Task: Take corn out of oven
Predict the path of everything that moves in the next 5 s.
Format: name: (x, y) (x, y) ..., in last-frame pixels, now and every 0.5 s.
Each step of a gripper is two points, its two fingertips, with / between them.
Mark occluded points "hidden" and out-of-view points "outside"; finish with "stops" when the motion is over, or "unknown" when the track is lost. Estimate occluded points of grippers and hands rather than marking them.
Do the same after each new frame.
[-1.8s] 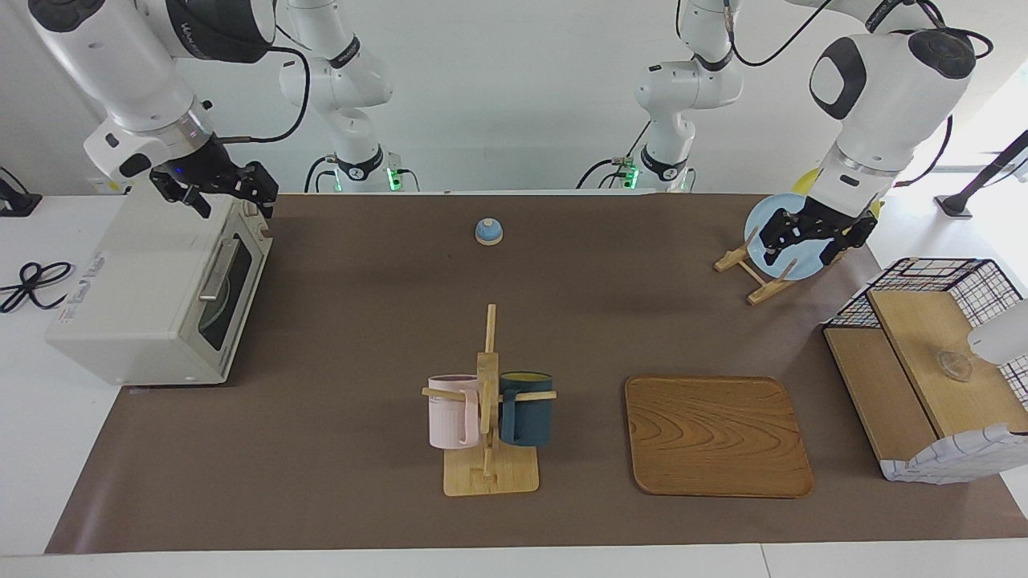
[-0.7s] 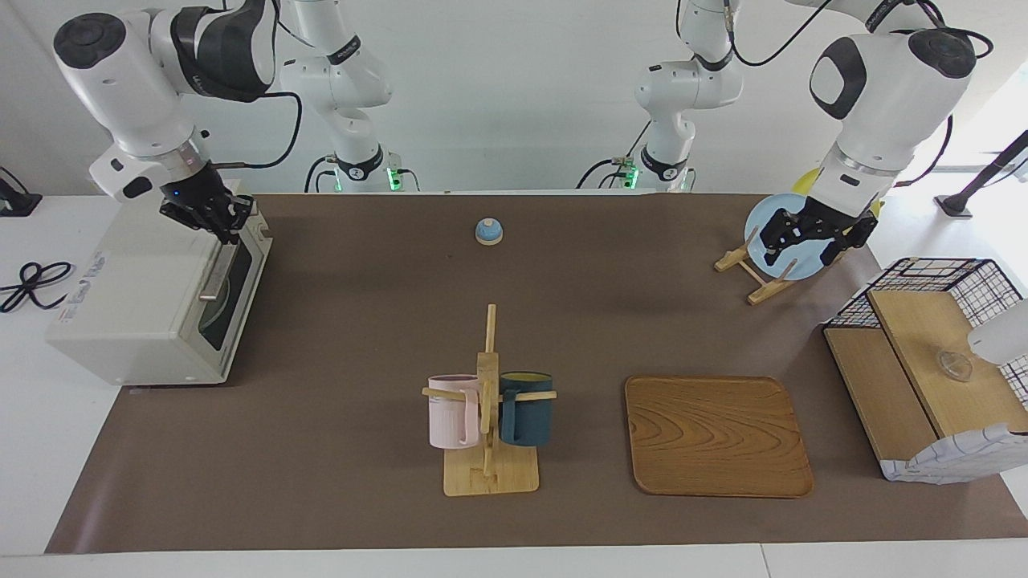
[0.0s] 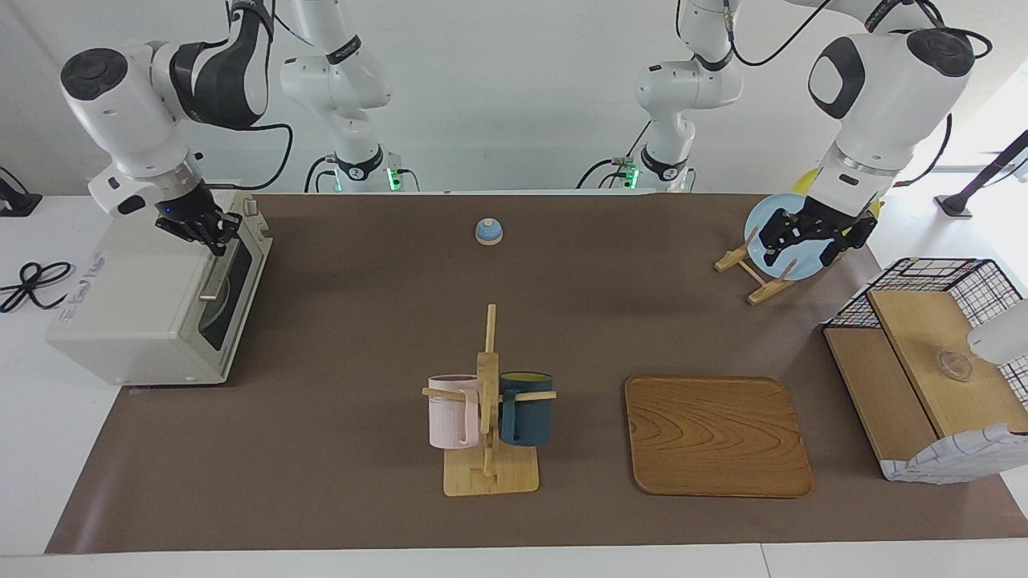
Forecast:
oven door with glass window: (230, 291) (230, 291) (230, 291) (235, 291) (250, 294) (267, 303) (277, 310) (280, 314) stops
yellow corn cob: hidden hidden hidden (204, 299) (204, 299) (209, 298) (217, 298) (223, 299) stops
robot's left gripper: (773, 262)/(825, 261) (774, 262)/(826, 261) (774, 261)/(826, 260) (775, 253)/(828, 252) (777, 238)/(831, 237) (777, 236)/(830, 235) (775, 236)/(829, 235) stops
robot's right gripper: (219, 252)/(220, 252) (218, 260)/(219, 260) (219, 261)/(220, 261) (232, 263)/(232, 263) (275, 279)/(276, 279) (308, 305)/(308, 305) (320, 316)/(320, 316) (327, 327)/(327, 327) (327, 327)/(327, 327) (345, 326)/(345, 326) (335, 303)/(335, 303)

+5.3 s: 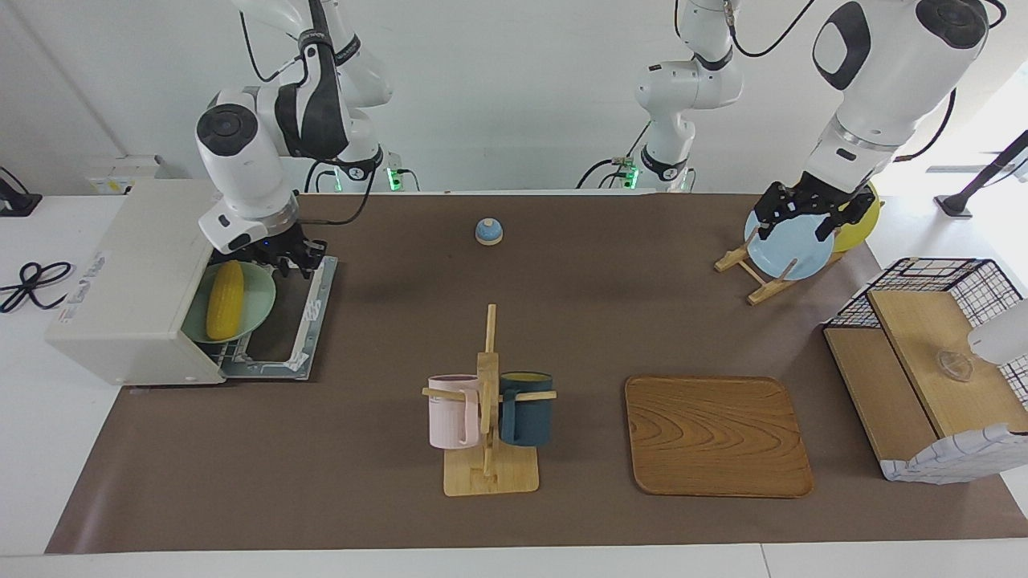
pale green plate: (228, 302) (228, 302) (228, 302) (229, 301) (230, 296) (264, 289) (348, 281) (438, 282) (487, 296) stops
yellow corn cob: (225, 300) (225, 300) (225, 300) (225, 300) (225, 297) (255, 290) (336, 278) (429, 278) (480, 294) stops
robot's left gripper: (767, 236)/(820, 236) (763, 234)/(818, 236) (758, 228)/(814, 243) (753, 226)/(808, 244) (757, 227)/(812, 243) (758, 228)/(813, 243) (759, 228)/(815, 243) (761, 229)/(817, 243) (760, 229)/(816, 243) (761, 233)/(816, 246) (739, 234)/(792, 250)
robot's right gripper: (287, 274)/(305, 276) (264, 285)/(291, 288) (261, 292)/(286, 294) (265, 292)/(286, 294) (272, 295)/(278, 295) (289, 285)/(291, 285) (392, 272)/(393, 272) (494, 277)/(495, 277) (526, 303)/(527, 304) (530, 304)/(546, 307) (482, 274)/(494, 276)

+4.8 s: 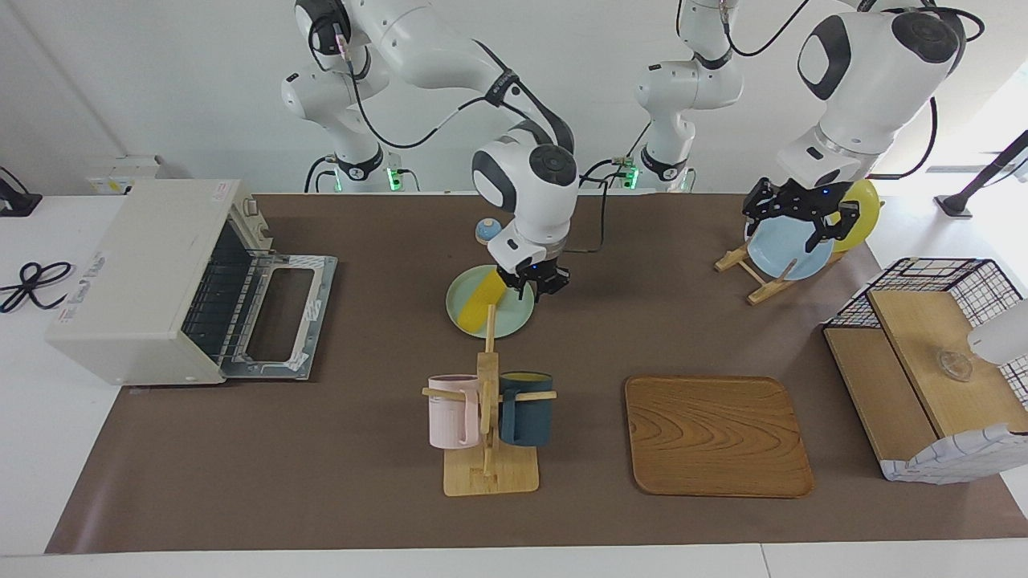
oven door with glass window: (283, 316) (283, 316) (283, 316) (283, 316) (283, 316) (283, 316) (280, 313) (263, 302) (240, 292) (230, 291) (230, 291)
yellow corn cob: (483, 299) (483, 299) (483, 299) (483, 299) (483, 299) (482, 299) (480, 299) (479, 299) (521, 300) (633, 326) (716, 372)
robot's left gripper: (754, 233)/(809, 247) (696, 241)/(746, 257) (597, 238)/(643, 256) (521, 250)/(561, 268) (474, 276)/(512, 293) (465, 283)/(501, 300) (462, 285)/(497, 302) (469, 292)/(491, 302) (496, 289)/(520, 297) (619, 316)/(647, 321) (708, 364)/(737, 366)
robot's right gripper: (521, 298)/(535, 301) (427, 259)/(439, 261) (365, 278)/(368, 279) (353, 283)/(353, 283) (344, 285)/(344, 285) (336, 286)/(336, 286) (334, 283)/(334, 283) (309, 263)/(309, 263) (258, 239)/(258, 239) (242, 230)/(242, 230) (254, 213)/(259, 213)

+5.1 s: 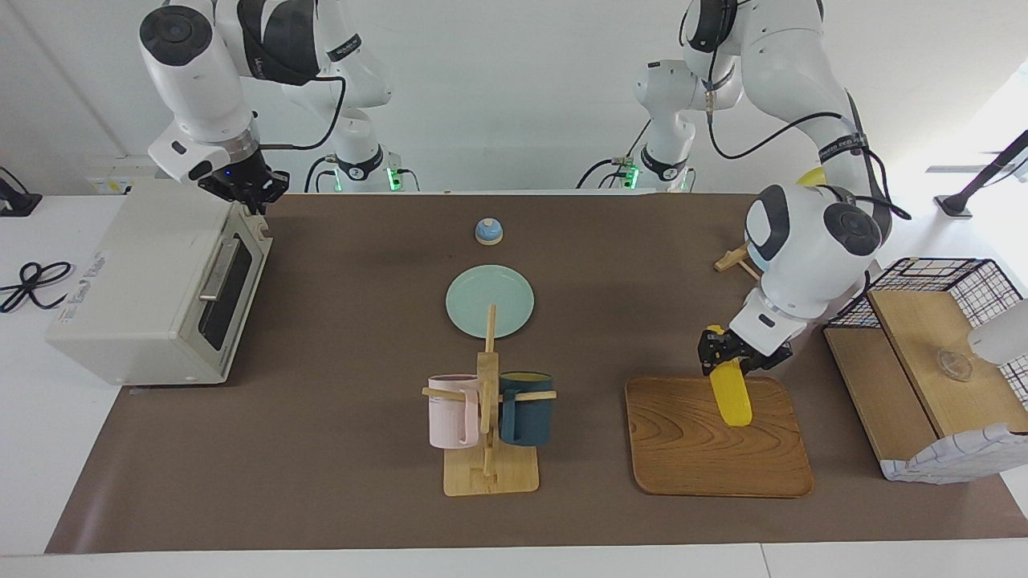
yellow corn cob: (728, 379) (743, 433) (734, 444) stops
robot's left gripper: (710, 373)/(739, 376) (726, 430)/(754, 431) (718, 442)/(745, 443) (717, 442)/(762, 443) (748, 406)/(797, 405) (777, 324)/(831, 322) (785, 249)/(840, 246) (774, 215)/(826, 212) (778, 224)/(831, 220) (778, 235)/(830, 231) (777, 236)/(829, 232)
robot's right gripper: (255, 210)/(262, 210) (258, 200)/(268, 200) (254, 205)/(277, 204) (236, 214)/(292, 212) (215, 211)/(273, 211) stops

